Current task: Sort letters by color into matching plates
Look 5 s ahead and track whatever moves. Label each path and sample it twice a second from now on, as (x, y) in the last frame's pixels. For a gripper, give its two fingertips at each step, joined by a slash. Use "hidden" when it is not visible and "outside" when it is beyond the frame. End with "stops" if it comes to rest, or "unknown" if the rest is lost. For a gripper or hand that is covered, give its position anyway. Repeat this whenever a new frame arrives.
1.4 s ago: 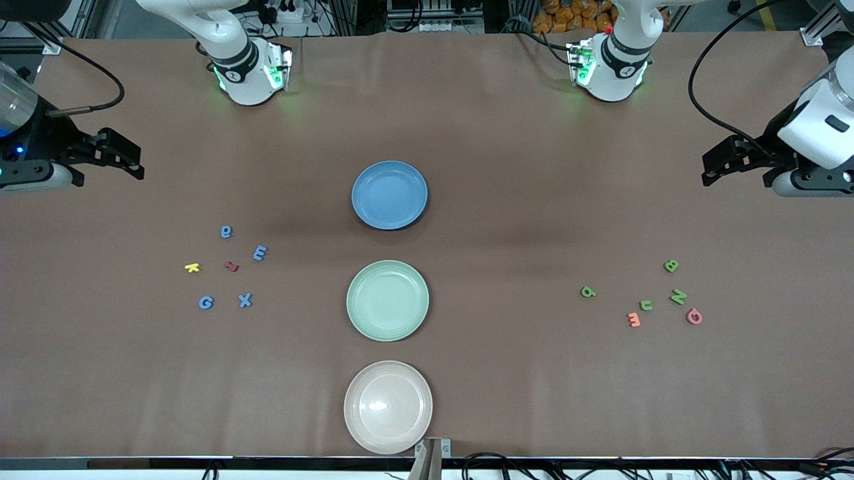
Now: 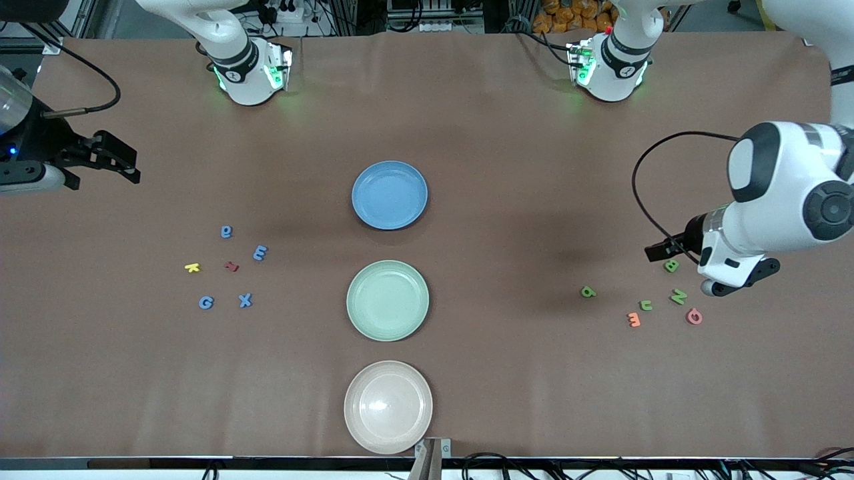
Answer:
robot's left gripper: (649, 253)/(685, 236) (610, 282)/(634, 256) (600, 302)/(621, 275) (586, 308)/(607, 282) (580, 307)/(600, 282) (577, 304)/(590, 289) (579, 301)/(585, 294) (579, 309)/(586, 302) (535, 306)/(542, 299) (472, 298)/(480, 293) (409, 285)/(417, 280)
robot's right gripper: (82, 185)/(136, 179) (79, 186)/(134, 179) (81, 187)/(136, 178) (81, 187)/(137, 178) (84, 187)/(138, 178) (84, 187)/(139, 178) (84, 187)/(139, 178) (84, 187)/(139, 178) (85, 187)/(139, 178) (100, 192)/(151, 183) (122, 212)/(170, 205)

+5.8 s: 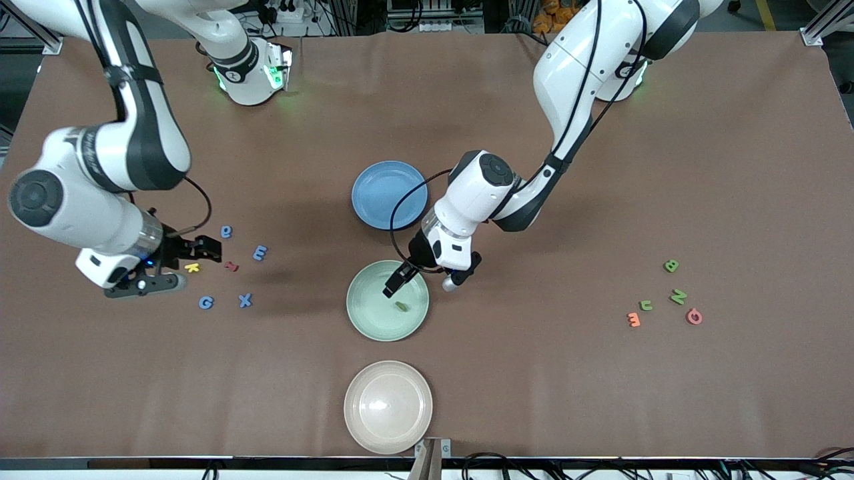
robot's left gripper: (387, 294)/(400, 281) (450, 331)/(469, 307) (527, 310)/(557, 290) (609, 294)/(641, 276) (644, 290)/(677, 278) (628, 296)/(659, 286) (643, 318)/(675, 307) (644, 321)/(675, 310) (630, 318)/(662, 308) (625, 316)/(657, 306) (626, 310)/(659, 303)
robot's right gripper: (177, 263)/(217, 257) (214, 288)/(250, 281) (220, 303)/(254, 294) (226, 308)/(256, 297) (229, 307)/(254, 298) (232, 306)/(250, 300) (245, 305)/(256, 301) (293, 284)/(304, 280) (363, 236)/(374, 233) (379, 195)/(390, 192) (373, 184)/(384, 182)

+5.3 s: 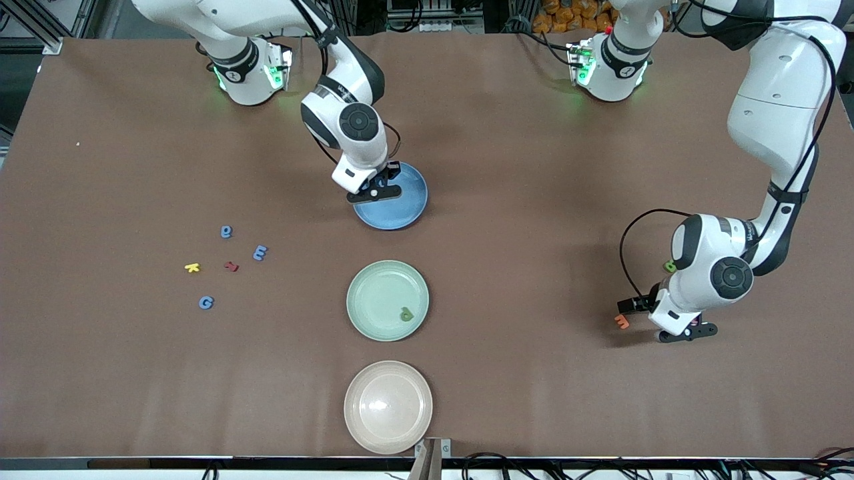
blue letter E: (259, 252) (259, 252) (259, 252) (259, 252) (259, 252) (259, 252) (259, 252) (259, 252) (276, 250) hidden hidden
robot's left gripper: (627, 309)/(661, 303) (632, 309)/(658, 304) (638, 310)/(651, 307) (643, 324)/(655, 321) (623, 326)/(634, 322) (571, 318)/(583, 312) (512, 301)/(523, 294) (463, 298)/(473, 292) (422, 291)/(432, 285) (394, 278)/(405, 273) (407, 294)/(434, 278)
robot's right gripper: (369, 184)/(382, 182) (352, 189)/(385, 185) (298, 212)/(333, 209) (245, 230)/(280, 235) (236, 240)/(261, 247) (247, 243)/(266, 249) (250, 246)/(267, 252) (258, 251)/(266, 254) (273, 247)/(282, 249) (327, 222)/(336, 224) (369, 192)/(378, 194)

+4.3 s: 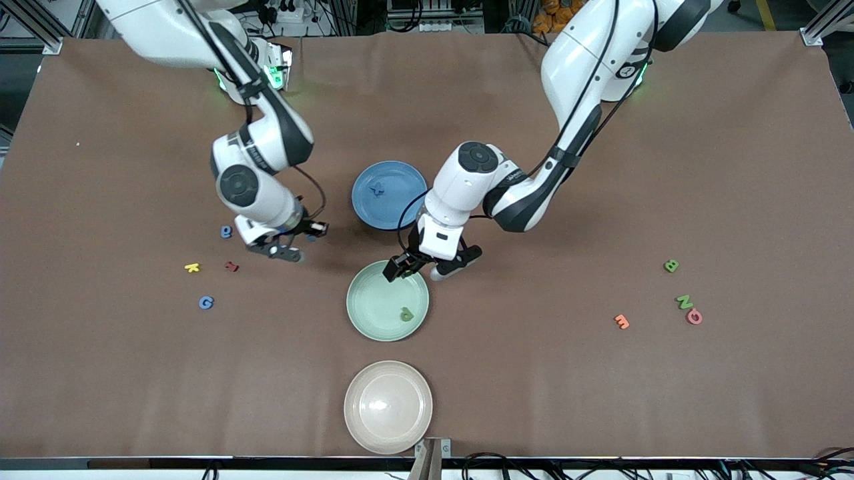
robot's left gripper: (398, 280)/(408, 275) (396, 286)/(418, 274) (469, 312)/(493, 288) (543, 309)/(570, 284) (605, 294)/(636, 274) (653, 288)/(687, 273) (664, 289)/(697, 276) (671, 293)/(704, 282) (669, 299)/(702, 290) (670, 304)/(701, 297) (678, 306)/(690, 303)
robot's right gripper: (305, 232)/(315, 234) (360, 199)/(369, 201) (388, 182)/(397, 185) (393, 184)/(404, 187) (382, 186)/(409, 195) (326, 211)/(359, 219) (271, 226)/(306, 228) (224, 230)/(258, 227) (211, 234)/(242, 230) (210, 236)/(235, 232) (213, 234)/(235, 230)

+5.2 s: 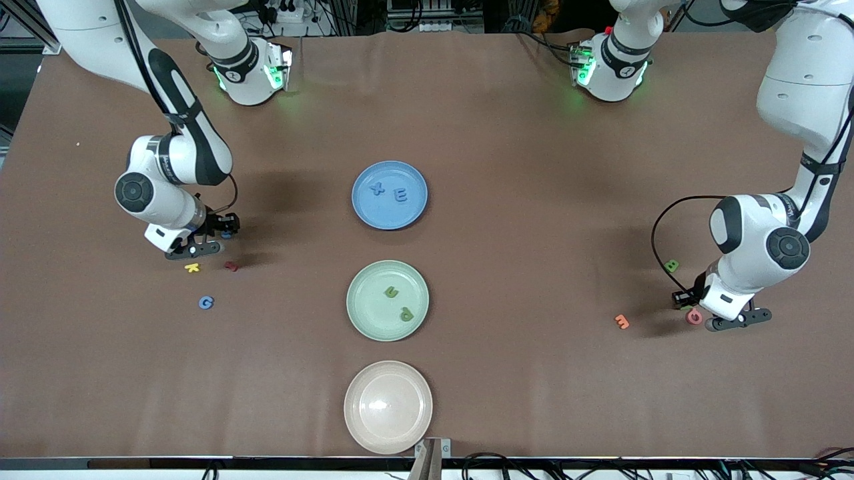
green letter N: (686, 304) hidden hidden hidden hidden hidden (408, 287) stops
blue letter P: (226, 232) (226, 232) (230, 229) (233, 227) hidden hidden hidden hidden (386, 215) stops
robot's left gripper: (678, 306)/(690, 304) (648, 318)/(660, 313) (577, 315)/(588, 308) (502, 294)/(513, 288) (446, 276)/(457, 271) (405, 283)/(416, 278) (405, 291)/(434, 276) (473, 304)/(497, 285) (556, 305)/(583, 287) (604, 267)/(635, 254) (653, 276)/(677, 256)
robot's right gripper: (214, 233)/(235, 229) (218, 232)/(235, 229) (223, 232)/(232, 230) (239, 224)/(249, 223) (297, 210)/(307, 211) (349, 193)/(358, 195) (370, 187)/(379, 189) (379, 195)/(393, 200) (363, 201)/(389, 209) (287, 227)/(316, 229) (234, 257)/(265, 254)

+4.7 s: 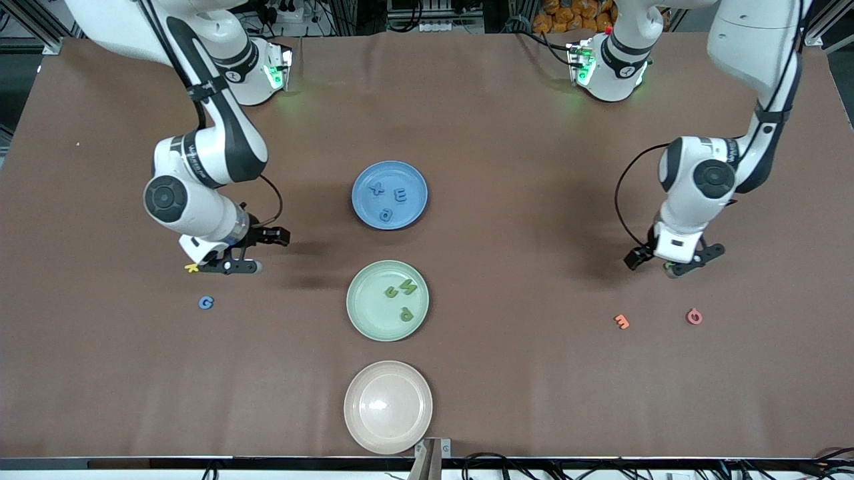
robot's left gripper: (631, 268)/(660, 253) (655, 280)/(675, 257) (645, 281)/(667, 258) (662, 279)/(685, 257) (666, 279)/(688, 257) (673, 278)/(694, 255) (665, 277)/(685, 255) (663, 276)/(682, 256) (667, 273)/(675, 265) (628, 297)/(635, 289) (556, 314)/(563, 304)
robot's right gripper: (258, 240)/(287, 241) (214, 276)/(246, 271) (187, 310)/(217, 298) (194, 316)/(220, 302) (200, 315)/(221, 302) (196, 313)/(216, 300) (199, 310)/(211, 303) (216, 303)/(227, 296) (251, 297)/(264, 293) (281, 287)/(294, 284) (320, 260)/(334, 260)

